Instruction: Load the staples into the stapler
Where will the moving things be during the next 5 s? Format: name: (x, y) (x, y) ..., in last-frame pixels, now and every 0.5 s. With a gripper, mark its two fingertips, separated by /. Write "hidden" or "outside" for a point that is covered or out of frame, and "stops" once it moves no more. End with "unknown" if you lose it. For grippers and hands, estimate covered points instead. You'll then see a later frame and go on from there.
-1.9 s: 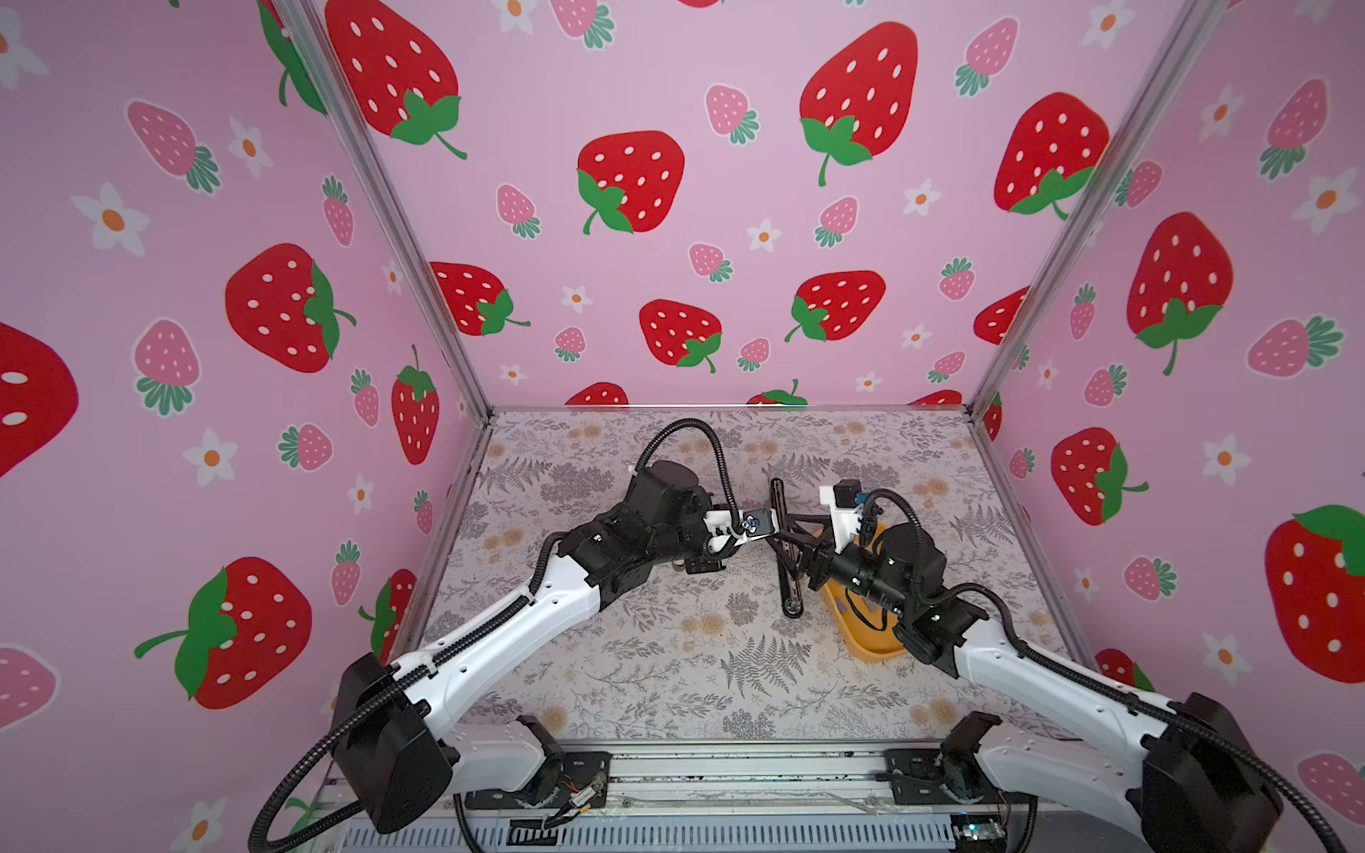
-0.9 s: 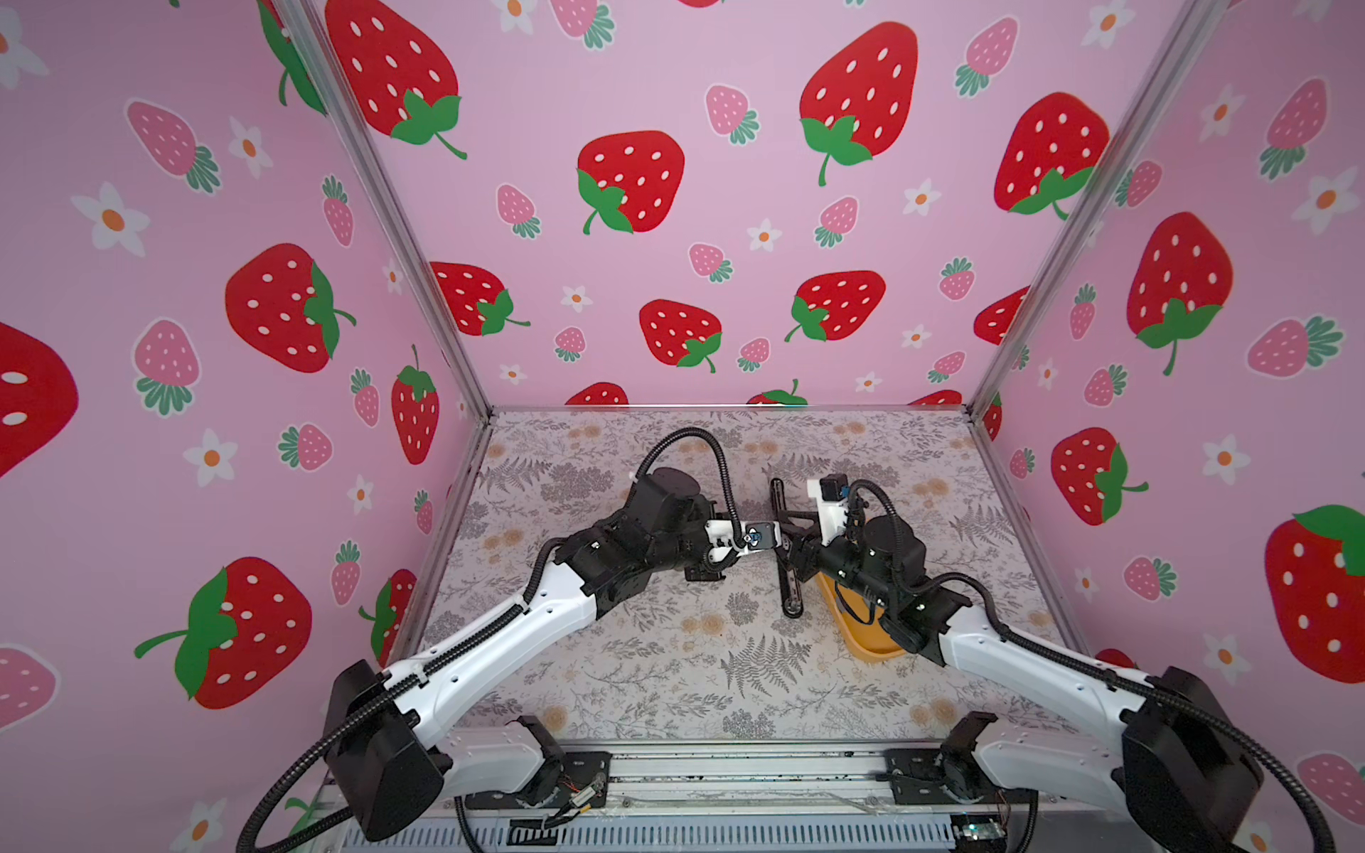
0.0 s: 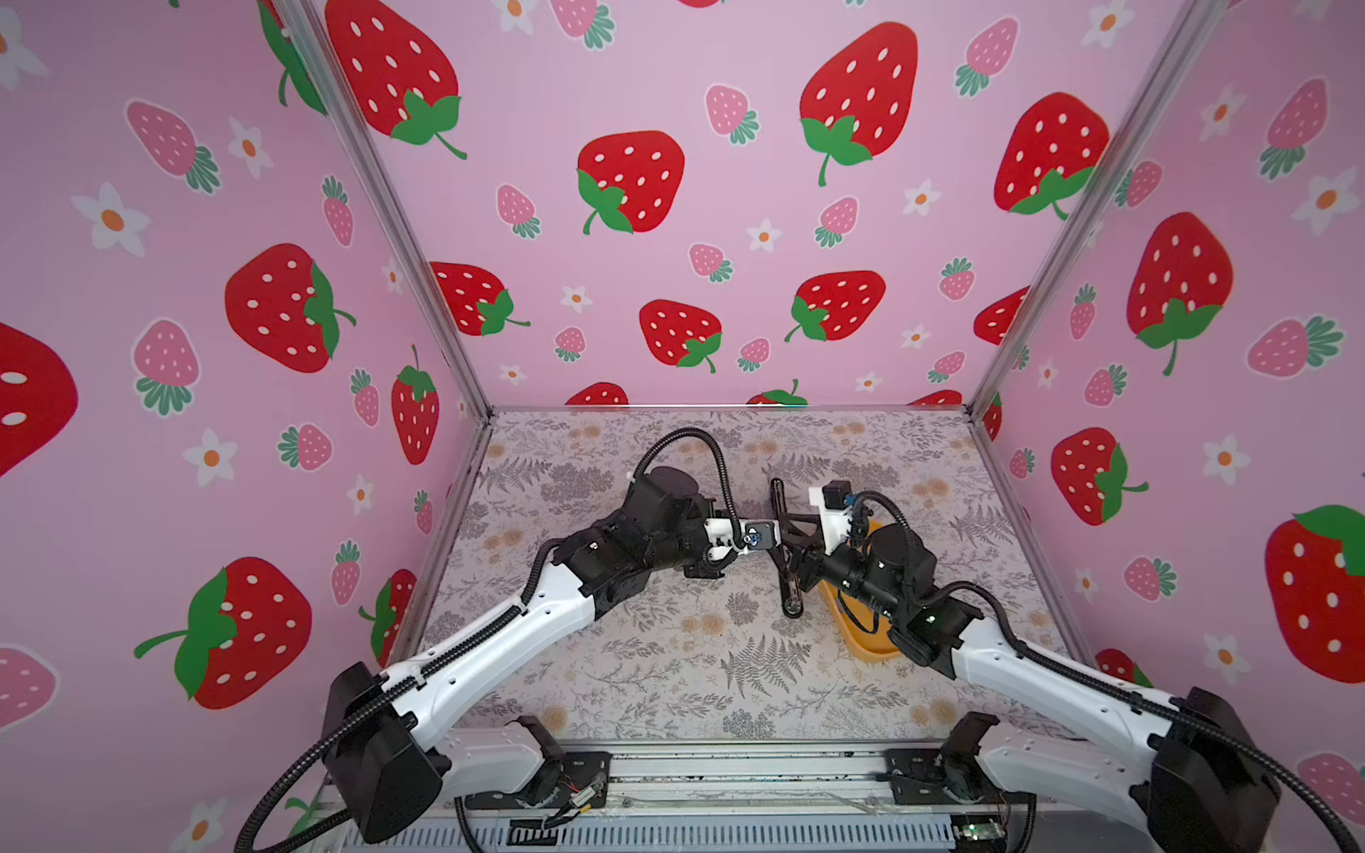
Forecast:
robot's left gripper: (747, 521)/(749, 537) (745, 519)/(747, 534) (748, 520)/(749, 535) (749, 527)/(750, 542) (744, 522)/(746, 537) (752, 531)/(753, 547) (763, 556)/(761, 573) (763, 564)/(760, 580) (749, 528)/(750, 555) (690, 466)/(702, 495) (678, 456)/(691, 484)
robot's right gripper: (757, 533)/(777, 520) (751, 536)/(770, 526) (763, 534)/(779, 529) (775, 523)/(792, 519) (778, 553)/(804, 525) (743, 588)/(767, 547) (740, 580)/(762, 545) (738, 578)/(748, 560) (748, 559)/(758, 547) (744, 513)/(758, 508) (741, 548)/(753, 545)

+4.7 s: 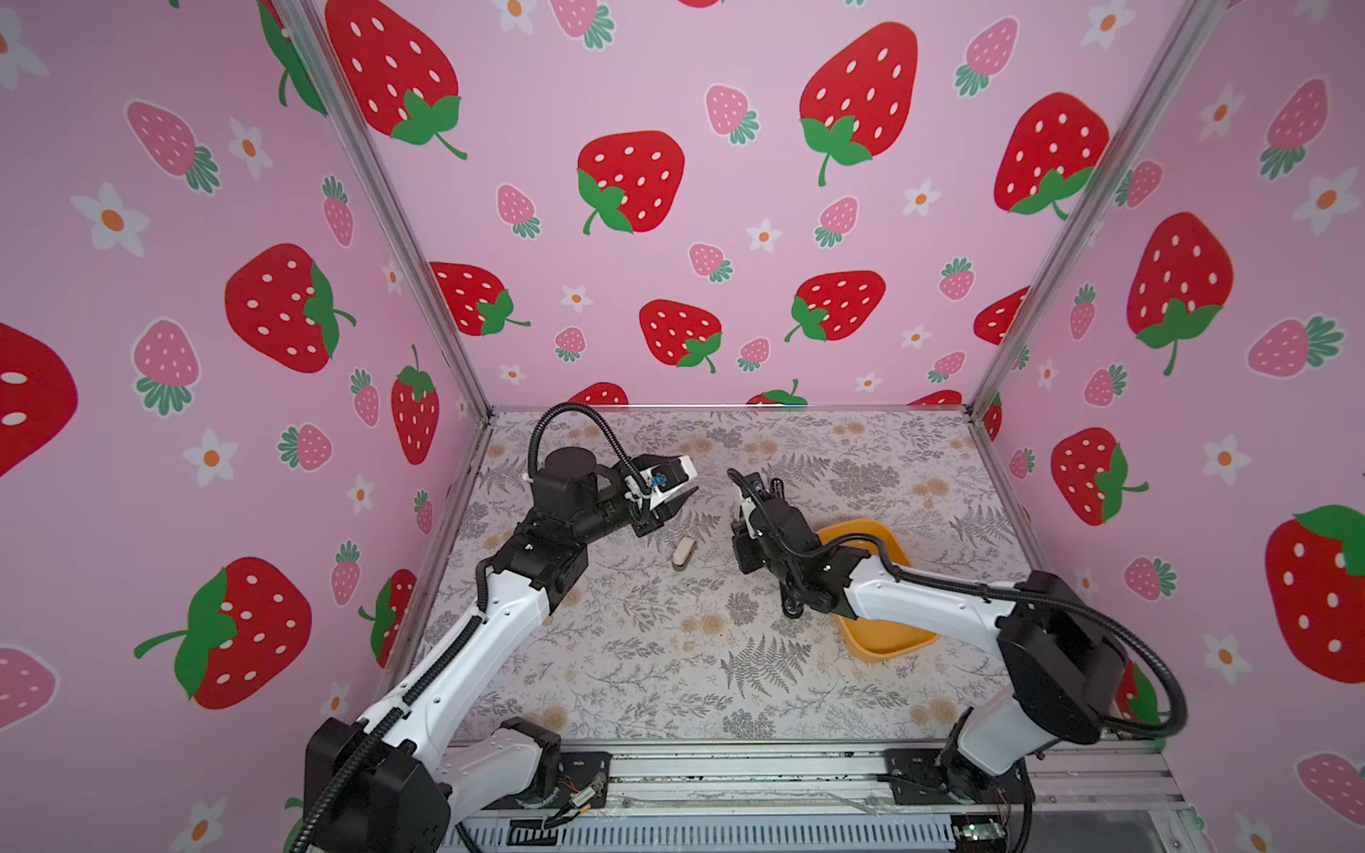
small beige stapler: (738, 525) hidden hidden hidden hidden (753, 554) stops
robot's left gripper: (681, 458)/(695, 486) (675, 456)/(689, 483) (677, 457)/(690, 484) (679, 467)/(690, 494) (671, 488)/(677, 517) (666, 497)/(669, 530) (678, 525)/(672, 557) (685, 528)/(676, 558) (686, 531)/(674, 559) (678, 526)/(665, 553) (677, 526)/(664, 553)
robot's right gripper: (735, 524)/(748, 520) (746, 557)/(758, 554) (743, 557)/(756, 554) (737, 559)/(762, 553) (735, 561)/(762, 555) (737, 565)/(762, 560) (750, 543)/(778, 539) (788, 526)/(817, 526) stops

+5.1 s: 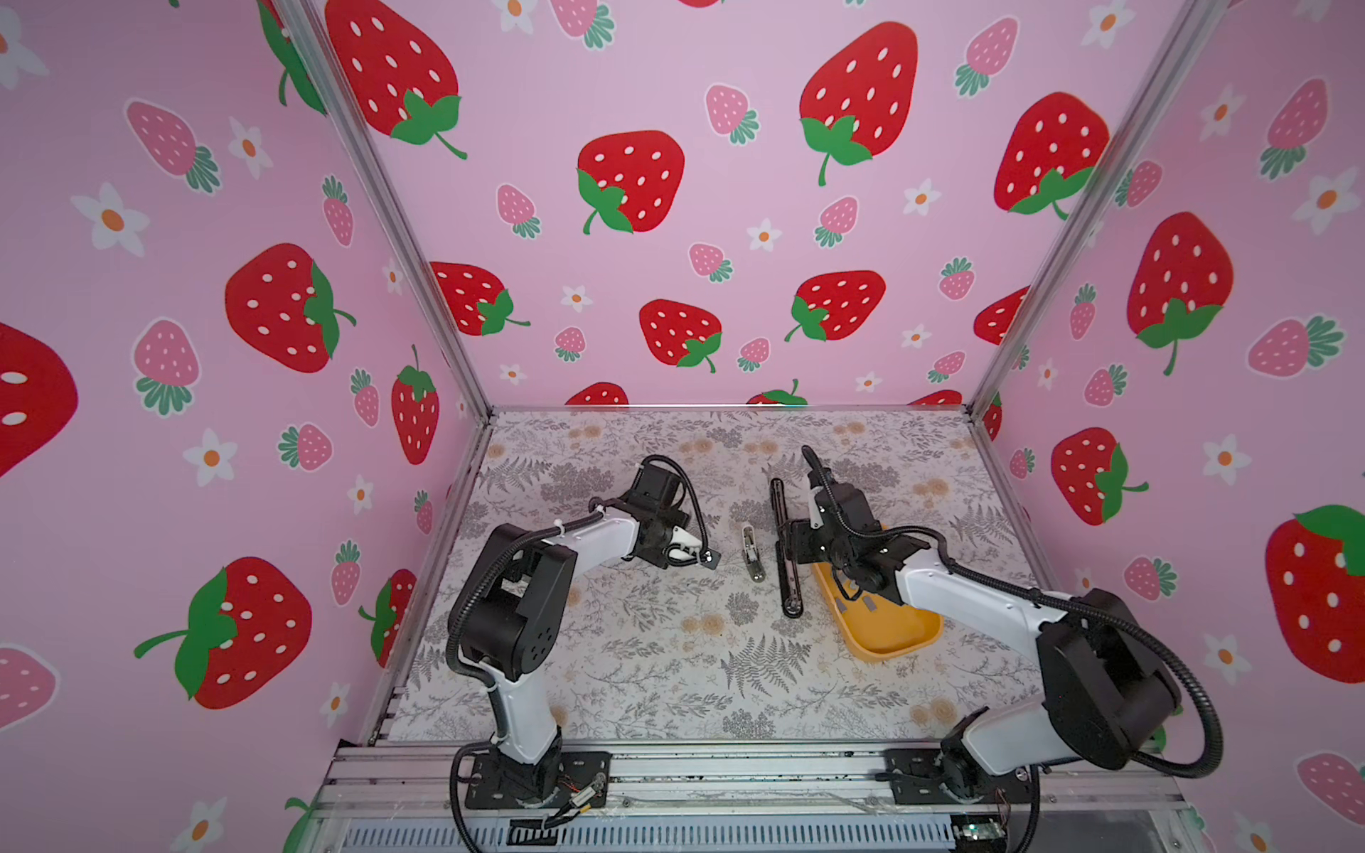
small pink stapler: hidden hidden hidden hidden hidden hidden hidden (663, 480) (660, 495) (667, 537) (682, 569)
robot's left gripper: (682, 524)/(669, 551) (707, 524)/(693, 550) (713, 538)/(697, 563) (719, 547)/(708, 563) (715, 545)/(704, 561) (714, 543)/(708, 552) (721, 483)/(723, 494) (660, 463)/(671, 467) (630, 484)/(641, 483) (645, 518)/(656, 522) (670, 566)/(680, 573)
robot's right gripper: (780, 529)/(808, 529) (780, 530)/(809, 530) (780, 529)/(809, 530) (780, 529)/(809, 530) (788, 521)/(820, 523) (788, 521)/(821, 522) (770, 514)/(799, 524) (738, 519)/(747, 520) (758, 496)/(771, 492) (744, 507)/(773, 488) (735, 521)/(757, 501)

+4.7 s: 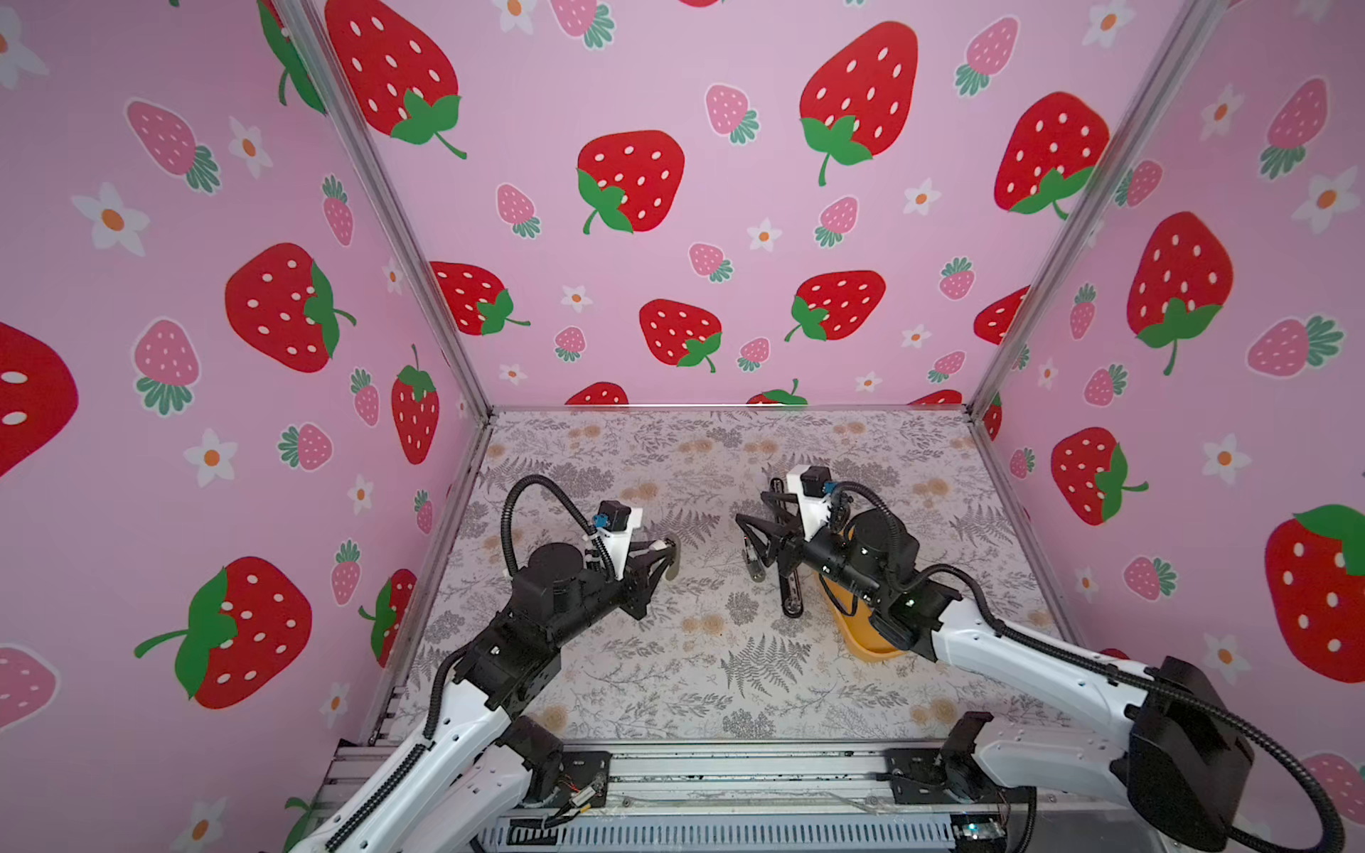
small pink stapler: (672, 557) (691, 580) (703, 592) (705, 592) (707, 594) (711, 591) (718, 587) (726, 616) stops
robot's left gripper: (662, 545)/(672, 551) (680, 577)/(689, 585) (702, 579)/(710, 590) (708, 586)/(715, 598) (712, 585)/(719, 597) (708, 578)/(716, 590) (723, 564)/(731, 577) (732, 605)/(736, 621) (738, 620)/(741, 636) (742, 623)/(744, 639) (731, 600)/(741, 648)
robot's right gripper: (737, 517)/(759, 499) (744, 529)/(767, 507) (738, 550)/(755, 532) (714, 580)/(731, 562) (712, 576)/(729, 562) (719, 565)/(736, 556) (753, 567)/(777, 551) (767, 644)/(783, 582) (730, 672)/(728, 616) (720, 660)/(718, 629) (716, 638)/(717, 621)

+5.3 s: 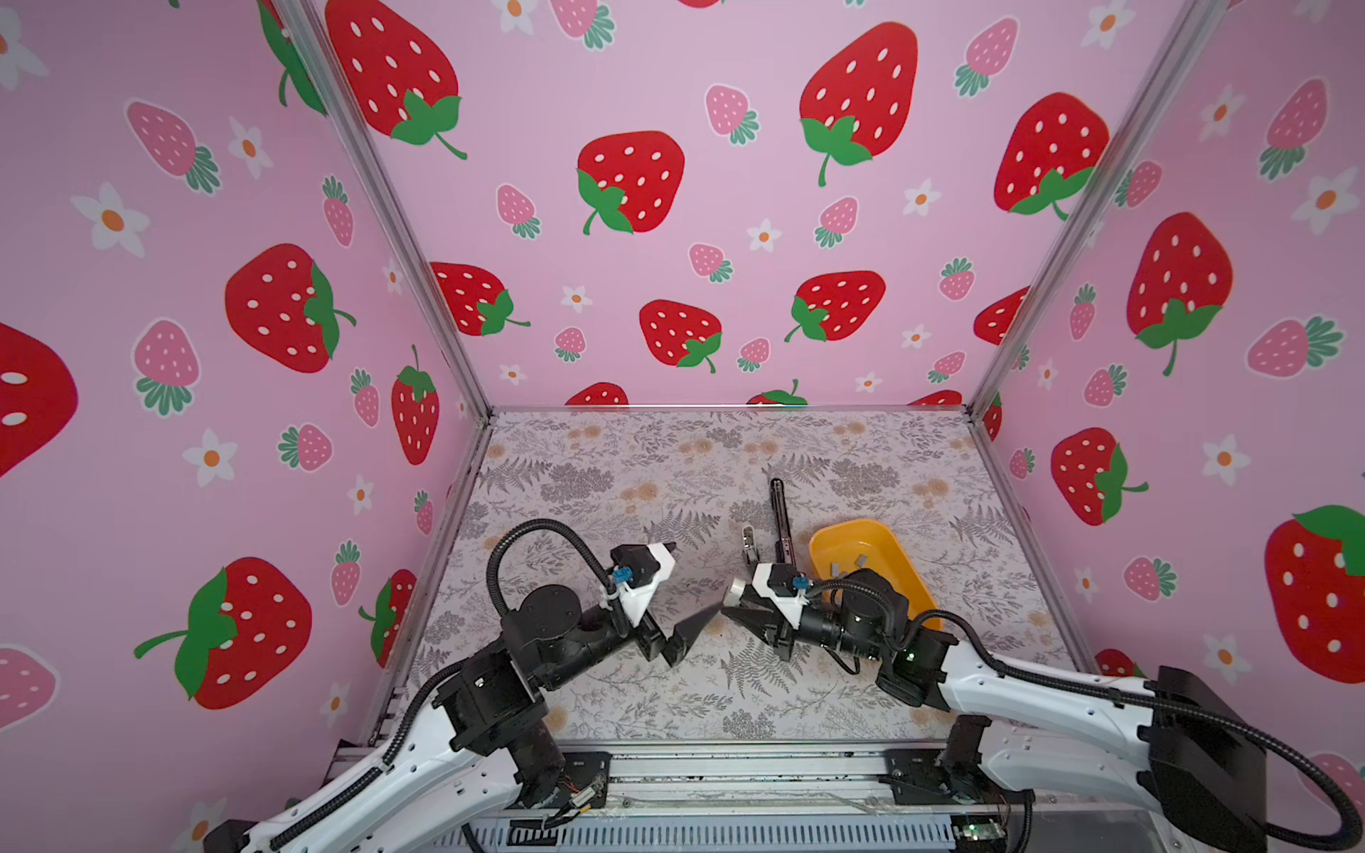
small pink stapler: (736, 593) (753, 557) (710, 586) hidden hidden (714, 569) stops
robot's left gripper: (676, 546)/(717, 601) (555, 557)/(615, 556) (541, 577)/(601, 571) (545, 571)/(595, 553) (553, 567)/(600, 550) (563, 561)/(607, 543) (555, 555)/(602, 534) (533, 563)/(582, 542) (558, 567)/(605, 552) stops
robot's right gripper: (722, 607)/(728, 592) (741, 569)/(751, 561) (700, 590)/(713, 585) (708, 578)/(720, 575) (697, 567)/(732, 561) (696, 550)/(735, 540) (741, 533)/(780, 528) (844, 549)/(874, 556) (858, 562)/(880, 569) (850, 565)/(870, 571) (848, 557)/(862, 561)

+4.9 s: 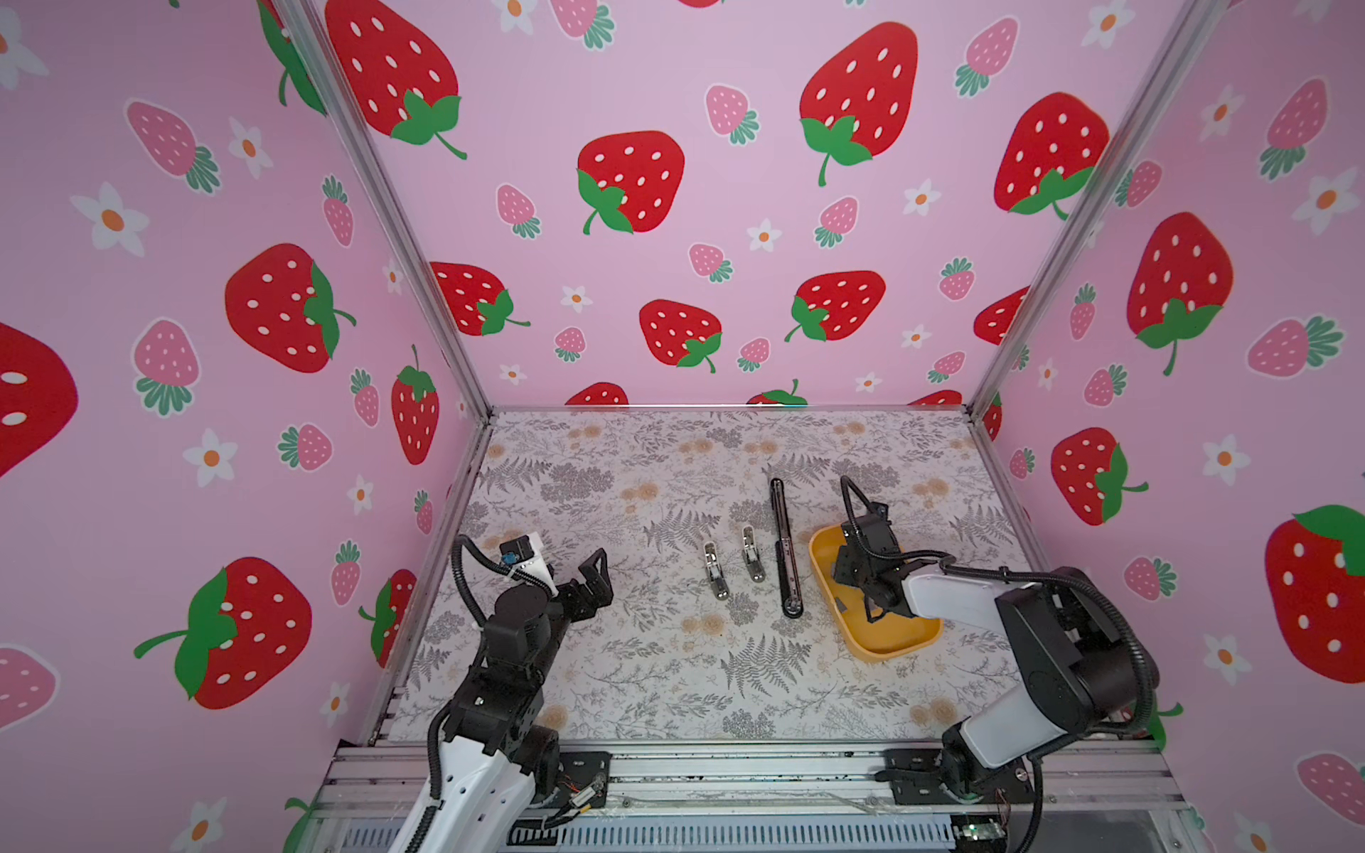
robot's left gripper: (553, 565)/(601, 552) (549, 573)/(598, 559) (551, 574)/(600, 560) (565, 571)/(613, 562) (591, 562)/(635, 563) (617, 562)/(657, 568) (626, 568)/(668, 578) (630, 570)/(673, 581) (638, 572)/(680, 586) stops
robot's right gripper: (849, 558)/(862, 562) (850, 553)/(859, 556) (852, 553)/(857, 555) (862, 534)/(867, 535) (824, 550)/(828, 550) (790, 586)/(795, 586) (784, 576)/(789, 576) stops

